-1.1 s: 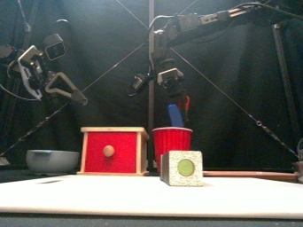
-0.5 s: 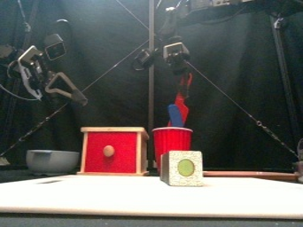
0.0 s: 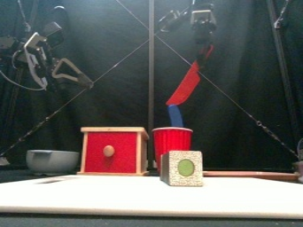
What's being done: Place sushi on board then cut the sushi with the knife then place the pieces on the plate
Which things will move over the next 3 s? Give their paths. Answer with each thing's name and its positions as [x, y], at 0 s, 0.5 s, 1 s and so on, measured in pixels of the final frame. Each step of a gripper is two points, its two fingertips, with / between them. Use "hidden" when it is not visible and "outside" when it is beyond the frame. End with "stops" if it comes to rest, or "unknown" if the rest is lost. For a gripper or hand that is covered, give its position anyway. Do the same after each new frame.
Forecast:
red plastic knife: [189, 80] [187, 69] [184, 71] [183, 88] [181, 101] [179, 111] [178, 111]
robot's left gripper: [83, 80]/[83, 80] [87, 73]/[87, 73] [82, 61]/[82, 60] [95, 78]/[87, 60] [114, 99]/[109, 81] [130, 113]/[124, 99] [138, 112]/[135, 99]
robot's right gripper: [198, 61]/[198, 62] [206, 50]/[206, 51] [215, 57]/[214, 59] [219, 71]/[218, 74] [218, 89]/[217, 91] [215, 93]/[214, 95] [214, 93]/[213, 94]

